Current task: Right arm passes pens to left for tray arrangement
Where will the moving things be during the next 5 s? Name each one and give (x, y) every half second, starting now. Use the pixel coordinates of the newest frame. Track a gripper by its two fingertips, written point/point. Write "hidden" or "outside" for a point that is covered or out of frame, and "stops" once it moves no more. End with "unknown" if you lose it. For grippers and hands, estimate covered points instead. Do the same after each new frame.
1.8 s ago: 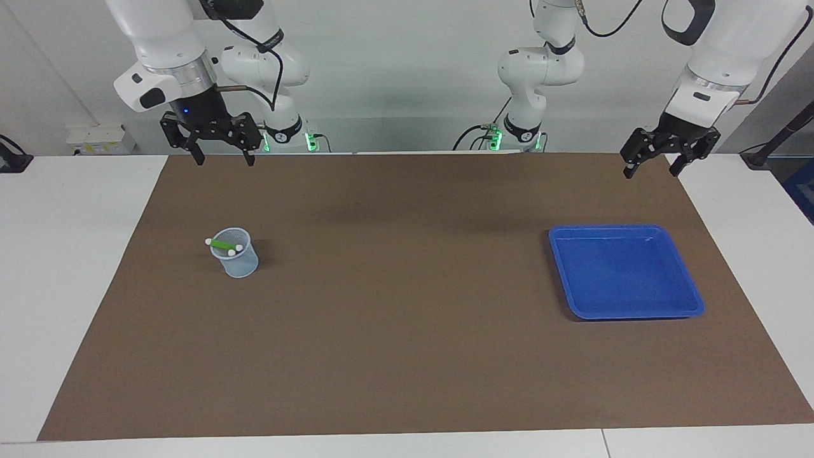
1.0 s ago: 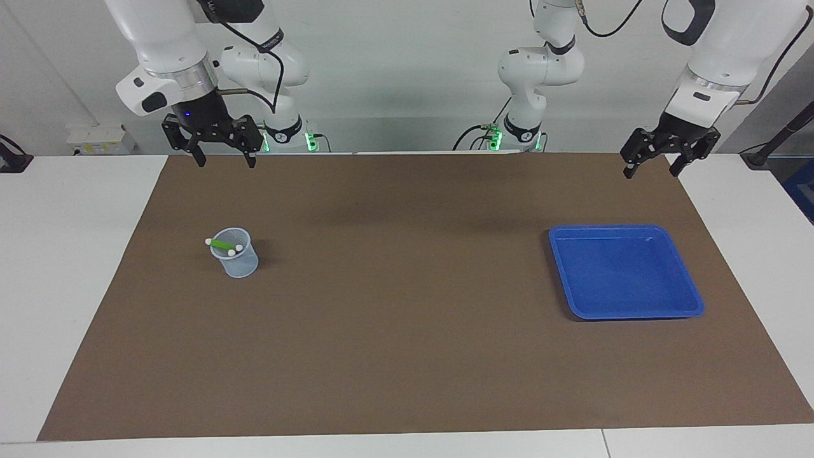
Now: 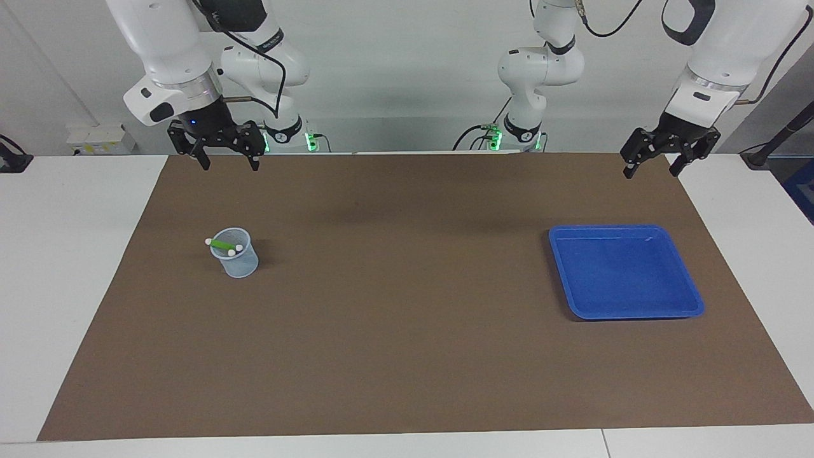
robot's left gripper: (630, 174)/(673, 172) (630, 174)/(673, 172) (630, 174)/(673, 172) (630, 174)/(673, 172) (631, 172)/(674, 170) (632, 170)/(675, 168) (608, 167)/(643, 168) (580, 173)/(608, 177) (544, 179)/(566, 184) (521, 190)/(536, 191) (518, 191)/(533, 191)
robot's right gripper: (209, 166)/(254, 167) (203, 186)/(248, 182) (197, 208)/(240, 199) (180, 226)/(220, 209) (187, 240)/(224, 220) (194, 251)/(220, 237) (195, 249)/(222, 239) (201, 247)/(228, 239) (202, 249)/(227, 242) (209, 248)/(226, 243) (213, 246)/(221, 244)

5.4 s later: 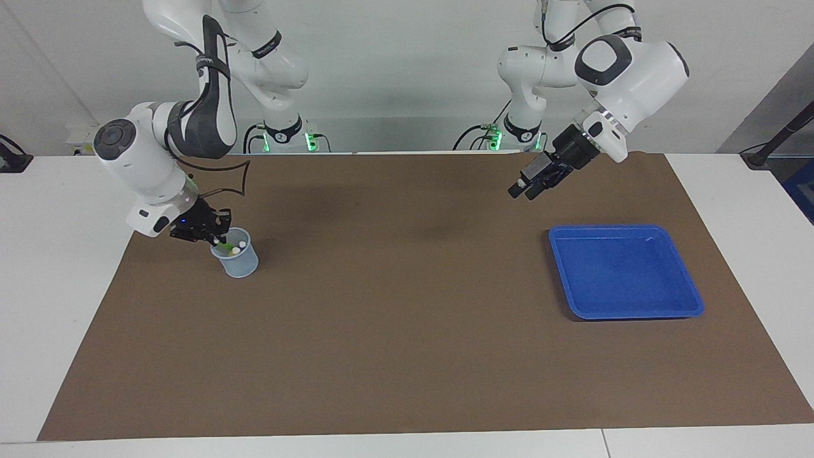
green pen: (226, 248) (225, 236) (226, 210) (306, 211) (360, 215) (395, 214) (409, 213) (417, 212) stops
robot's left gripper: (514, 195)/(528, 197) (504, 203)/(518, 205) (498, 202)/(510, 205) (490, 198)/(500, 202) (474, 199)/(479, 202) (448, 194)/(448, 196) (427, 188)/(421, 188) (432, 191)/(421, 189) (425, 207)/(415, 202) (422, 215)/(412, 211) (418, 220)/(410, 216)
robot's right gripper: (216, 243)/(224, 241) (211, 229)/(218, 227) (215, 206)/(223, 203) (287, 203)/(295, 201) (344, 204)/(351, 204) (375, 201)/(380, 202) (398, 199)/(402, 200) stops

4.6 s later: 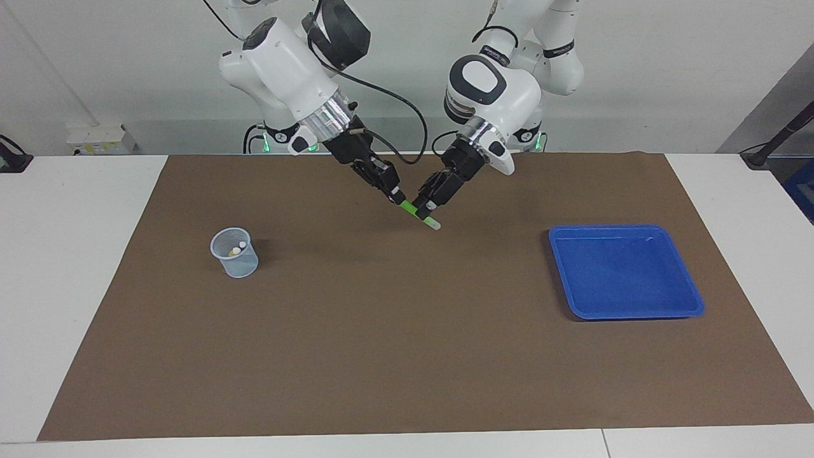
green pen: (417, 212) (417, 212) (417, 212) (417, 214) (418, 214) (418, 214) (418, 214) (425, 215) (441, 219) (463, 219) (468, 215)
robot's left gripper: (421, 217)/(412, 213) (418, 220)/(410, 217) (416, 221)/(410, 218) (415, 219)/(410, 217) (415, 219)/(412, 218) (415, 219)/(413, 218) (416, 219)/(414, 219) (421, 222)/(421, 222) (435, 223)/(435, 224) (461, 223)/(460, 223) (466, 220)/(465, 221)
robot's right gripper: (397, 199)/(401, 201) (397, 199)/(401, 201) (397, 199)/(401, 201) (396, 200)/(401, 201) (397, 200)/(401, 201) (392, 198)/(401, 201) (341, 195)/(370, 199) (279, 202)/(316, 202) (227, 218)/(267, 213) (221, 231)/(258, 226) (232, 247)/(253, 243)

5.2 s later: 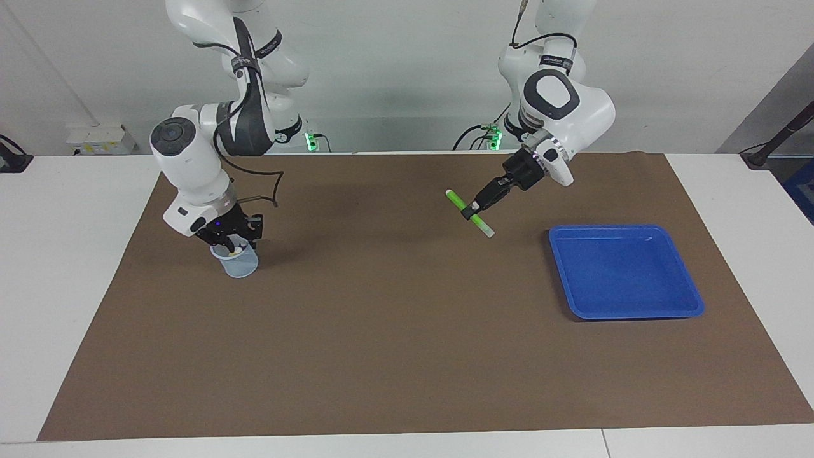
green pen: (469, 214) (471, 212) (473, 210) (475, 208) (477, 205) (479, 203) (501, 199) (536, 194) (536, 195) (542, 197) (554, 199)
yellow pen: (238, 257) (238, 257) (238, 257) (238, 257) (237, 258) (236, 258) (233, 257) (227, 249) (231, 231) (261, 219) (301, 213)
robot's left gripper: (465, 217)/(466, 217) (467, 214)/(468, 215) (467, 214)/(468, 215) (469, 210)/(471, 211) (469, 210)/(471, 211) (472, 206)/(474, 207) (522, 198)/(526, 198) (528, 198)/(531, 198) (529, 199)/(533, 198) (534, 200)/(538, 200) (547, 203)/(552, 202)
robot's right gripper: (233, 250)/(254, 247) (231, 249)/(251, 246) (231, 245)/(247, 243) (226, 249)/(245, 246) (225, 255)/(245, 252) (228, 253)/(237, 252) (226, 248)/(233, 247) (209, 239)/(217, 237) (213, 215)/(222, 213) (245, 206)/(254, 204) (283, 206)/(290, 204)

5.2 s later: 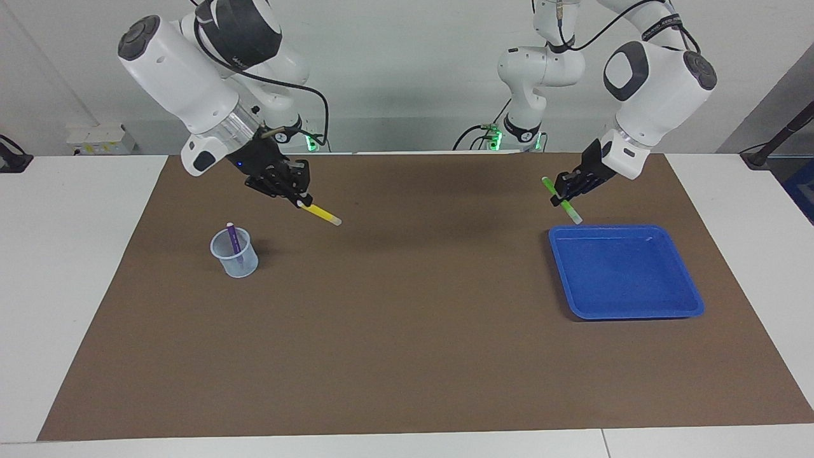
green pen: (561, 200) (587, 202) (602, 207) (600, 221) (596, 241) (592, 259) (588, 269) stops
yellow pen: (319, 212) (367, 209) (397, 206) (407, 206) stops
robot's left gripper: (555, 204)/(560, 203) (586, 205)/(592, 205) (598, 208)/(604, 208) (593, 226)/(600, 225) (591, 245)/(597, 244) (586, 266)/(592, 265) (583, 273)/(590, 272) (575, 272)/(598, 269) (584, 264)/(607, 261) (567, 249)/(586, 244) (536, 240)/(547, 231)
robot's right gripper: (303, 204)/(310, 203) (357, 202)/(362, 202) (372, 200)/(376, 200) (386, 198)/(391, 198) stops

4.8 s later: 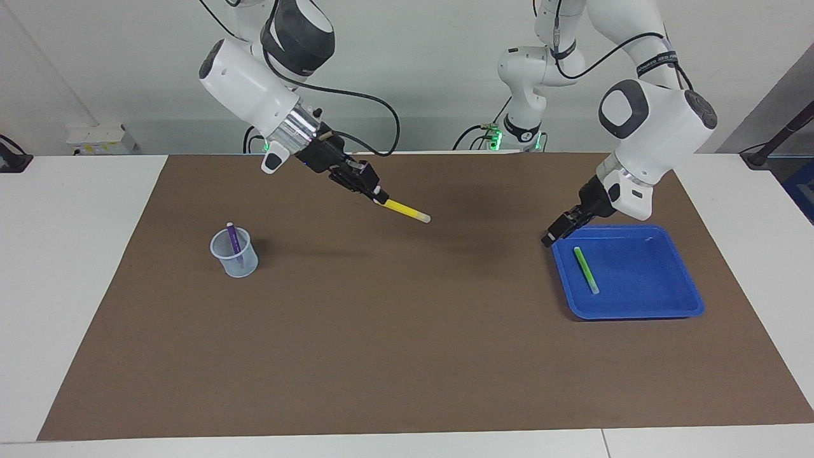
yellow pen: (403, 209) (403, 210) (402, 210) (407, 211) (404, 226) (420, 221) stops
robot's left gripper: (548, 244)/(563, 237) (533, 240)/(536, 228) (511, 247)/(505, 232) (487, 242)/(474, 226) (451, 231)/(437, 216) (436, 224)/(420, 210) (433, 222)/(417, 209) (436, 226)/(419, 213) (429, 228)/(413, 215) (422, 226)/(417, 222) (421, 226)/(417, 222)
robot's right gripper: (381, 200)/(386, 200) (381, 201)/(385, 201) (380, 201)/(385, 201) (386, 200)/(390, 200) (380, 217)/(384, 217) (399, 209)/(404, 208) stops

